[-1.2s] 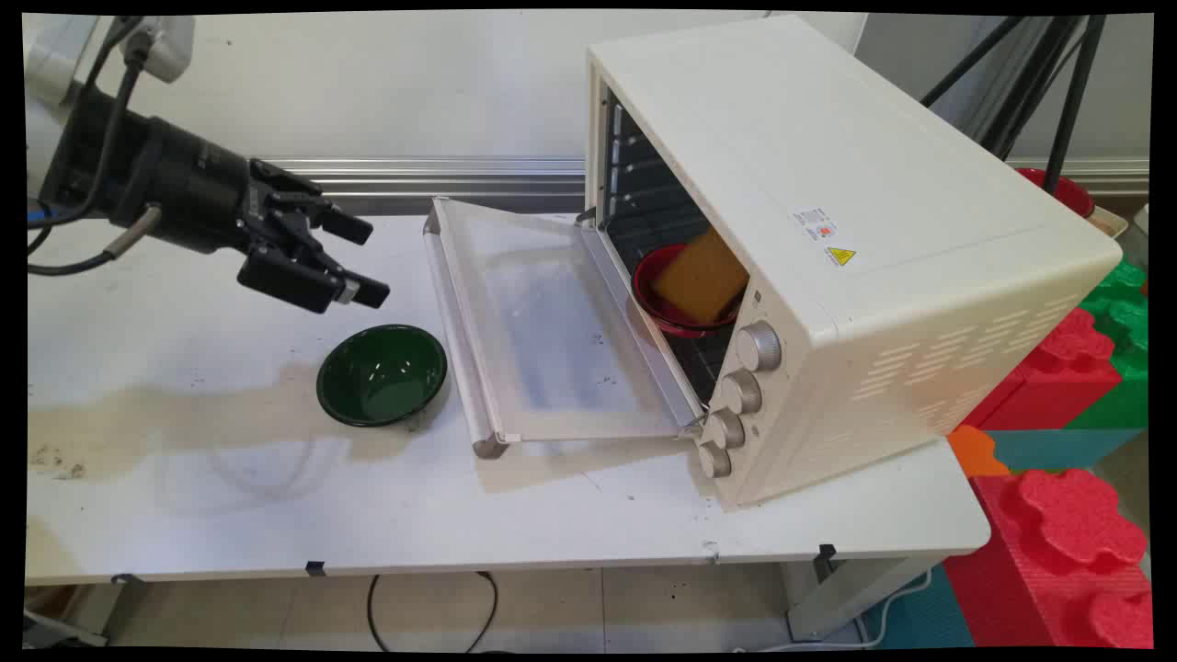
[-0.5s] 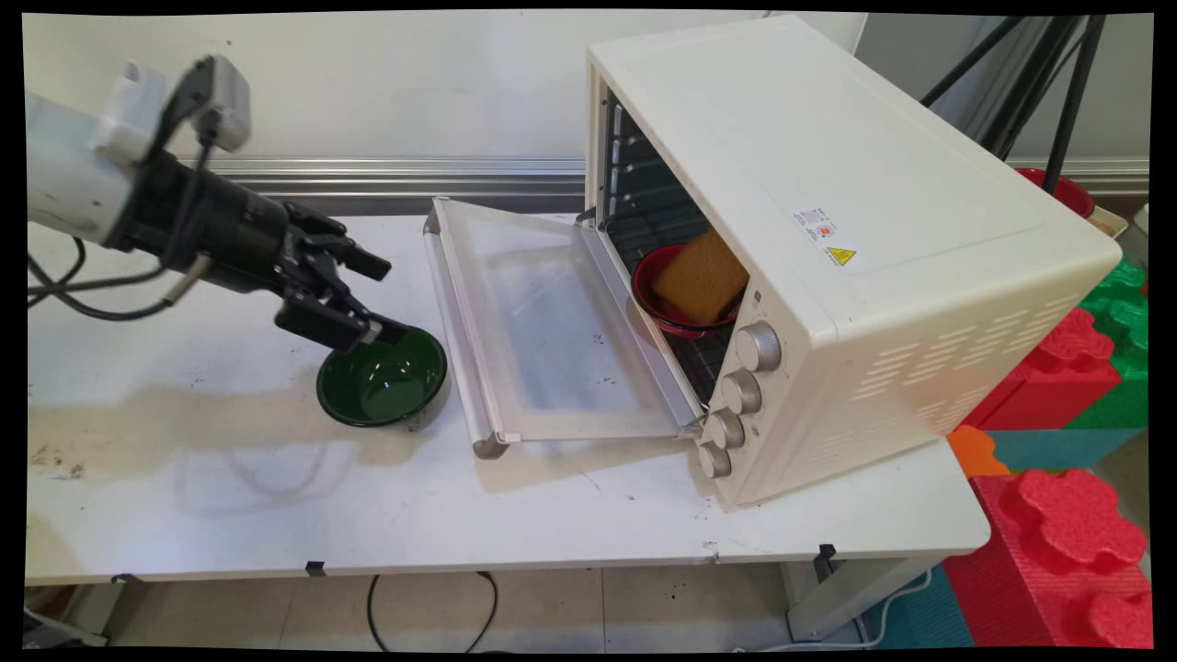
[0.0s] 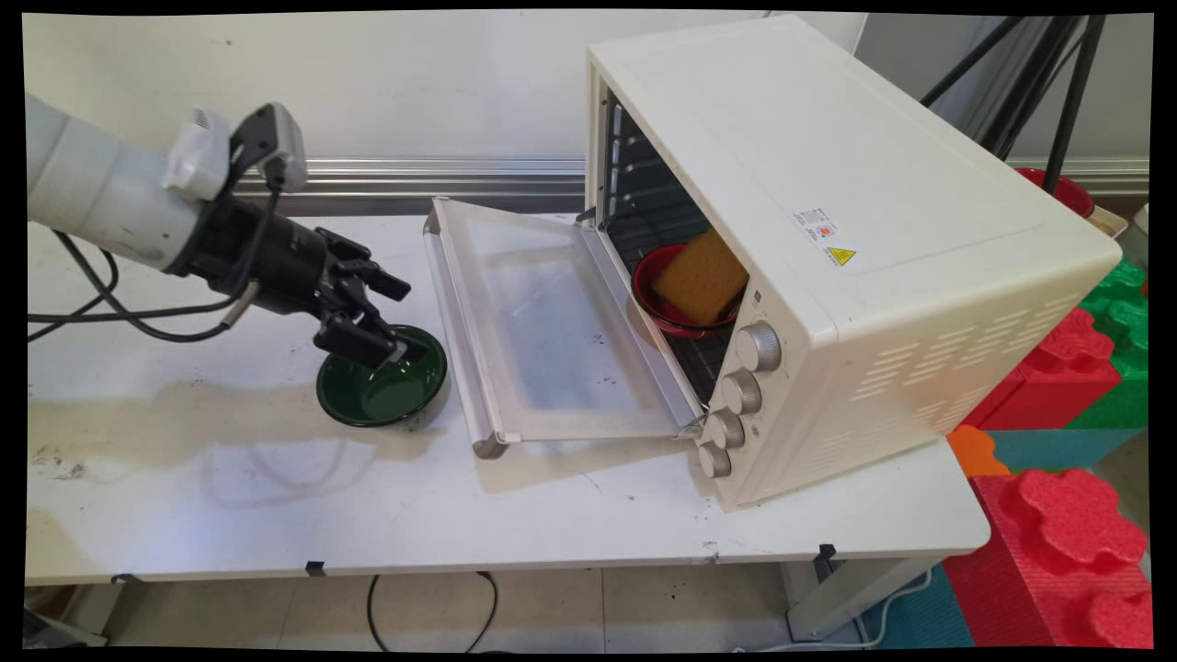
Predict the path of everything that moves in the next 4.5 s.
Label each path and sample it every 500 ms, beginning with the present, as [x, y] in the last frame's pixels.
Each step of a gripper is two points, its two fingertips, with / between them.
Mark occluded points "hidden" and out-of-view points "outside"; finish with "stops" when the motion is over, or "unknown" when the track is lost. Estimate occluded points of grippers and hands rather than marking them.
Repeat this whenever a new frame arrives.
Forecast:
glass oven door with handle: [546, 324] [546, 324] [546, 324] [546, 324] [546, 324] [546, 324] [549, 320] [556, 305] [571, 286] [592, 265]
black robot gripper: [403, 353]/[406, 291] [398, 367]/[404, 306] [387, 384]/[399, 323] [396, 386]/[409, 338] [419, 379]/[429, 351] [442, 372]/[449, 363] [452, 361]/[457, 354] [461, 322]/[465, 315] [481, 277]/[483, 270] [515, 234]/[517, 226]

